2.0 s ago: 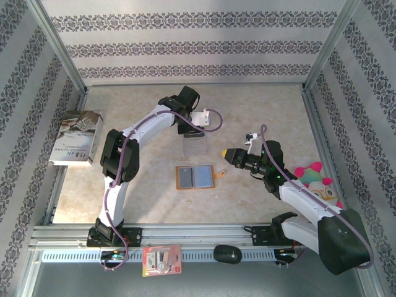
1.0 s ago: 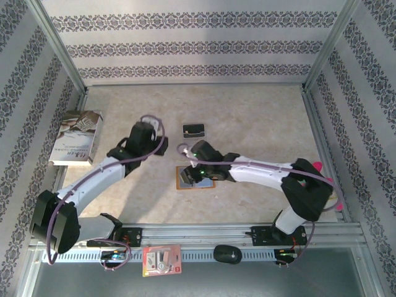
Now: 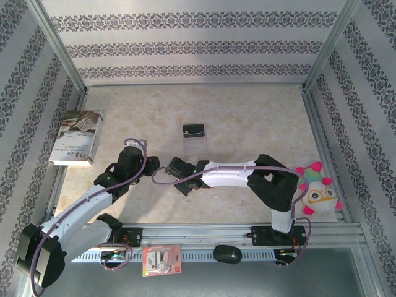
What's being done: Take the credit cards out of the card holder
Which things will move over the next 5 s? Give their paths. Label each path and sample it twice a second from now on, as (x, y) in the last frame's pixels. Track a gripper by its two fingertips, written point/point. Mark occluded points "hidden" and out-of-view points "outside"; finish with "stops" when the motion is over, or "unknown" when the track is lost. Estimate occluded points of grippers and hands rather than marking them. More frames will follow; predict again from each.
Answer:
robot's left gripper: (152, 158)/(158, 157) (167, 172)/(172, 172) (161, 168)/(166, 167) (165, 172)/(169, 172) (175, 176)/(178, 176) (179, 176)/(181, 176) (181, 177)/(183, 177) stops
robot's right gripper: (182, 180)/(182, 180) (185, 175)/(186, 175) (178, 183)/(184, 177) (184, 178)/(184, 178) (183, 178)/(183, 178) (184, 176)/(184, 176) (201, 173)/(207, 172) (185, 173)/(189, 172) (191, 176)/(193, 177) (190, 177)/(192, 177) (194, 177)/(194, 177)

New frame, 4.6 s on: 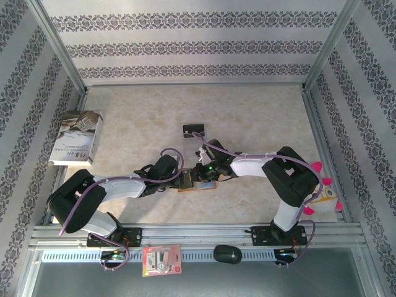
robot's left gripper: (182, 177)/(184, 177) (182, 178)/(184, 178) (180, 179)/(184, 179) (182, 176)/(186, 176) (191, 178)/(193, 178) (189, 180)/(191, 180) (188, 180)/(189, 180) (184, 177)/(186, 177) (179, 180)/(181, 180) stops
robot's right gripper: (189, 177)/(191, 178) (197, 176)/(197, 176) (199, 177)/(199, 177) (194, 176)/(194, 176) (193, 176)/(194, 176) (194, 175)/(196, 175) (192, 176)/(195, 176) stops

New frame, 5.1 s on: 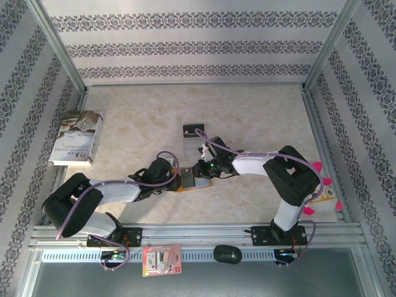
black credit card: (187, 178) (187, 178) (188, 177) (195, 176) (200, 174) (197, 177) (196, 177) (201, 171) (204, 146) (194, 129) (195, 129)
robot's left gripper: (181, 179)/(182, 179) (181, 178)/(182, 178) (181, 178)/(182, 178) (181, 178)/(182, 178) (181, 178)/(182, 178) (180, 177)/(181, 177) (181, 176)/(182, 176) (178, 175)/(181, 175) (165, 161)/(182, 160) (155, 163)/(174, 161) (152, 160)/(171, 159)
robot's right gripper: (191, 173)/(194, 173) (190, 173)/(191, 173) (193, 174)/(194, 174) (199, 173)/(199, 173) (206, 171)/(206, 171) (197, 172)/(197, 172) (193, 173)/(196, 173) (201, 166)/(201, 166) (200, 140)/(200, 140) (190, 120)/(190, 120) (193, 123)/(193, 123)

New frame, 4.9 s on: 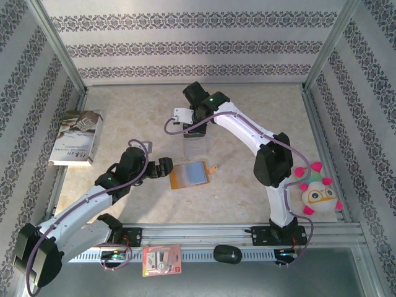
robot's left gripper: (152, 161)/(171, 159) (150, 160)/(169, 158) (149, 161)/(168, 159) (149, 162)/(168, 159) (149, 162)/(168, 159) (141, 149)/(161, 145) (110, 136)/(132, 131) (113, 146)/(134, 144) (115, 138)/(136, 137) stops
robot's right gripper: (192, 123)/(192, 123) (193, 124)/(193, 124) (192, 121)/(192, 121) (193, 125)/(193, 125) (189, 120)/(190, 113) (190, 109)/(206, 97) (232, 109)/(254, 112) (254, 118)/(277, 124) (265, 133)/(287, 136) (262, 132)/(283, 134) (262, 131)/(283, 134)

